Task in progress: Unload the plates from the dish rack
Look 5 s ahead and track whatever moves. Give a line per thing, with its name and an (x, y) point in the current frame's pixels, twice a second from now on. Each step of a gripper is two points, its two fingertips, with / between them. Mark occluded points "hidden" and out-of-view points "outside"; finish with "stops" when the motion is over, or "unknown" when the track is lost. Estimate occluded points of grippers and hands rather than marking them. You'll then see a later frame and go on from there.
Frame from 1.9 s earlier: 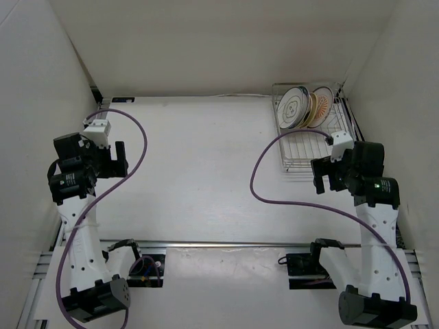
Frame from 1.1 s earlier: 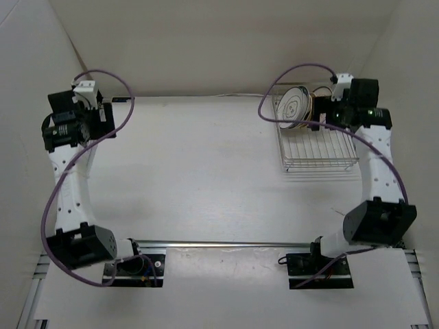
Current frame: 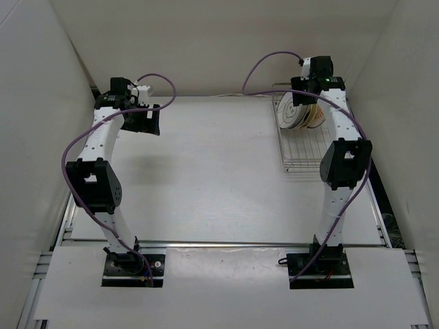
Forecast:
white plate with thin dark rings: (291, 108) (291, 108) (289, 106) (296, 90) (247, 140) (225, 151) (217, 151) (196, 121) (154, 120) (147, 124) (145, 126)
robot's left gripper: (139, 131)/(159, 133) (140, 130)/(160, 132) (162, 131)/(178, 135) (167, 138)/(181, 142) (180, 138)/(189, 138) (194, 144)/(199, 142) (197, 145)/(197, 145) (179, 123)/(179, 123) (133, 122)/(134, 122) (133, 131)/(133, 130) (115, 138)/(127, 127)
robot's right gripper: (295, 104)/(308, 102) (294, 105)/(305, 104) (300, 102)/(300, 102) (313, 88)/(313, 88) (264, 132)/(264, 132) (239, 146)/(239, 146) (232, 142)/(236, 146) (267, 153)/(280, 149) (309, 166)/(329, 162) (308, 171)/(328, 167) (314, 155)/(336, 154)

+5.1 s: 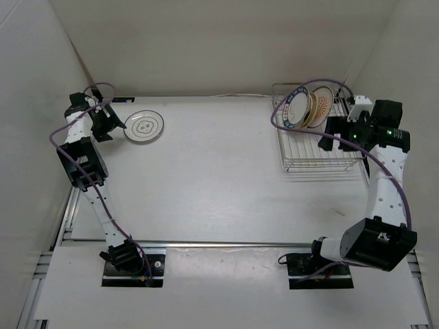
white plate with green lettered rim: (296, 107) (296, 107) (296, 107) (297, 107) (300, 99) (300, 83) (252, 134) (219, 160) (204, 159) (199, 158) (183, 142)
robot's left gripper: (113, 138)/(126, 127) (111, 115)/(129, 108) (145, 132)/(158, 131) (150, 136)/(160, 135) (151, 141)/(161, 140) (150, 142)/(161, 143) (156, 146)/(164, 145) (173, 158)/(179, 154) (182, 157)/(185, 153) (182, 153)/(182, 153) (178, 128)/(178, 127)
robot's right gripper: (320, 144)/(343, 143) (317, 104)/(338, 102) (308, 102)/(319, 101) (303, 104)/(309, 104) (310, 101)/(310, 101) (320, 75)/(320, 75) (260, 146)/(260, 146) (232, 150)/(232, 150) (217, 151)/(217, 151) (215, 149)/(220, 152) (266, 152)/(277, 148)

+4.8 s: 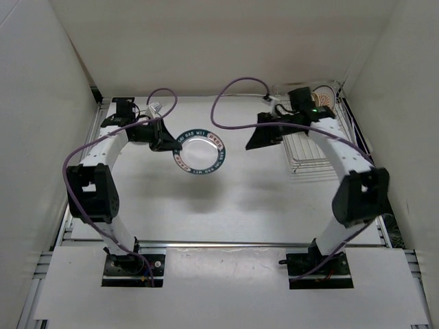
white plate with green lettered rim: (199, 151) (161, 128) (137, 120) (141, 124) stops
robot's left gripper: (181, 147)/(182, 147) (150, 112)/(151, 112) (121, 125)/(121, 124) (125, 129)/(126, 127) (128, 132)/(133, 125) (122, 130)/(131, 120) (124, 136)/(135, 127) (149, 112)/(164, 111) (162, 134)/(176, 136) (166, 133)/(182, 137) (166, 134)/(182, 137)
robot's right gripper: (245, 148)/(254, 147) (308, 166)/(326, 163) (325, 172)/(346, 169) (317, 178)/(336, 177) (313, 180)/(330, 180) (310, 180)/(325, 181) (310, 176)/(325, 178) (330, 138)/(349, 142) (325, 97)/(329, 96) (315, 111)/(320, 110) (310, 115)/(314, 115)

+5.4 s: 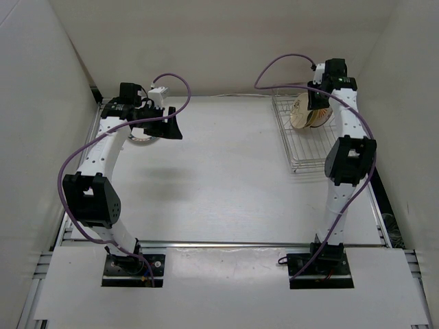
cream plate with dark patch: (303, 110) (303, 110) (303, 110) (301, 110) (298, 99) (275, 109) (225, 157) (214, 159) (207, 156) (204, 154) (209, 142)
robot's left gripper: (166, 134)/(182, 137) (166, 134)/(182, 137) (167, 137)/(182, 139) (167, 138)/(183, 140) (166, 140)/(182, 143) (173, 142)/(186, 145) (183, 151)/(191, 152) (186, 155)/(192, 154) (188, 156)/(191, 155) (188, 154)/(189, 154) (195, 140)/(195, 140)
robot's right gripper: (310, 109)/(314, 109) (310, 104)/(316, 104) (310, 107)/(315, 107) (314, 107)/(314, 107) (326, 86)/(326, 86) (283, 109)/(283, 109) (236, 153)/(236, 153) (224, 151)/(224, 151) (218, 150)/(218, 150) (216, 150)/(217, 150) (255, 138)/(263, 136)

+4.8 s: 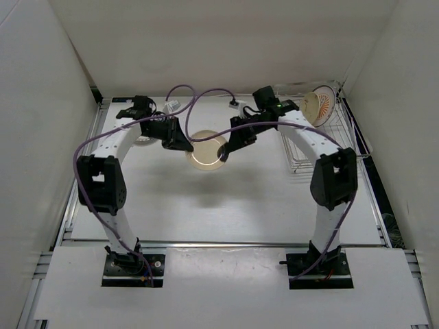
cream plate with dark patch: (207, 150) (211, 129) (211, 126) (212, 131) stops
cream plate with small floral motifs: (309, 110) (309, 110) (309, 110) (309, 110) (309, 110) (309, 110) (309, 110) (309, 110) (308, 110) (310, 103) (315, 89)
robot's left gripper: (192, 149)/(193, 148) (198, 131)/(198, 130) (199, 127)/(200, 127) (200, 132)/(201, 131) (197, 131)/(207, 127) (181, 135)/(197, 133) (177, 118)/(192, 127) (181, 132)/(194, 140) (184, 138)/(197, 144) stops
robot's right gripper: (227, 151)/(231, 150) (292, 137)/(303, 136) (314, 163)/(333, 160) (312, 174)/(331, 172) (311, 173)/(330, 172) (325, 142)/(347, 143) (331, 104)/(343, 104) (320, 107)/(329, 106) (318, 107)/(326, 106) (319, 105)/(319, 105) (332, 86)/(332, 86)

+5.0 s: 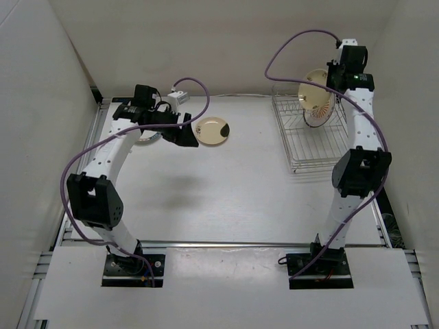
cream plate with small floral motifs: (315, 89) (260, 140) (225, 167) (219, 157) (216, 155) (213, 156) (214, 152) (218, 143) (210, 123) (210, 127) (209, 129)
robot's left gripper: (186, 138)/(199, 144) (187, 140)/(198, 148) (192, 152)/(199, 159) (194, 155)/(200, 158) (197, 156)/(200, 157) (197, 153)/(198, 153) (199, 146)/(199, 146) (202, 142)/(202, 142) (194, 123)/(195, 123) (196, 128)/(196, 128) (194, 131)/(200, 126)
robot's right gripper: (332, 86)/(332, 86) (289, 110)/(289, 110) (235, 156)/(235, 156) (228, 144)/(228, 144) (226, 144)/(226, 144) (224, 144)/(231, 142) (254, 133)/(266, 128) (283, 136)/(298, 131) (318, 160)/(336, 156) (323, 180)/(345, 174) (319, 178)/(340, 175)

